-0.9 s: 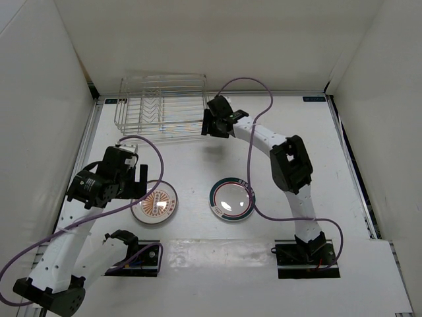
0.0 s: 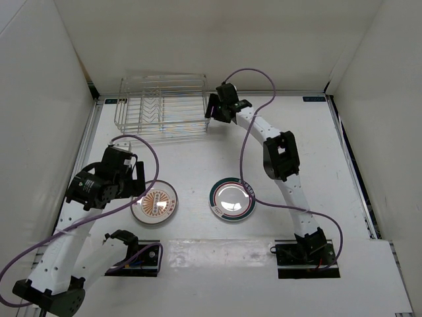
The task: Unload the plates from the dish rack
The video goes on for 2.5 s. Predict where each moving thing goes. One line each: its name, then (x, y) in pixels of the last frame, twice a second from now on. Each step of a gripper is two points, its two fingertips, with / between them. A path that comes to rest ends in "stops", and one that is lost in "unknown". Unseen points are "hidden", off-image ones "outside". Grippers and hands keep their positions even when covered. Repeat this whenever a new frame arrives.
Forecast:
wire dish rack: (162, 110) (162, 111) (159, 112) (155, 118) stops
robot's left gripper: (114, 190)/(141, 188) (114, 188)/(142, 187) (113, 189)/(141, 186) (112, 191)/(140, 187) (116, 198)/(143, 197) (136, 195)/(158, 198)
robot's right gripper: (206, 116)/(218, 119) (203, 120)/(210, 121) (206, 117)/(208, 117) (203, 114)/(206, 114) (207, 120)/(229, 122) (260, 160)/(286, 162)

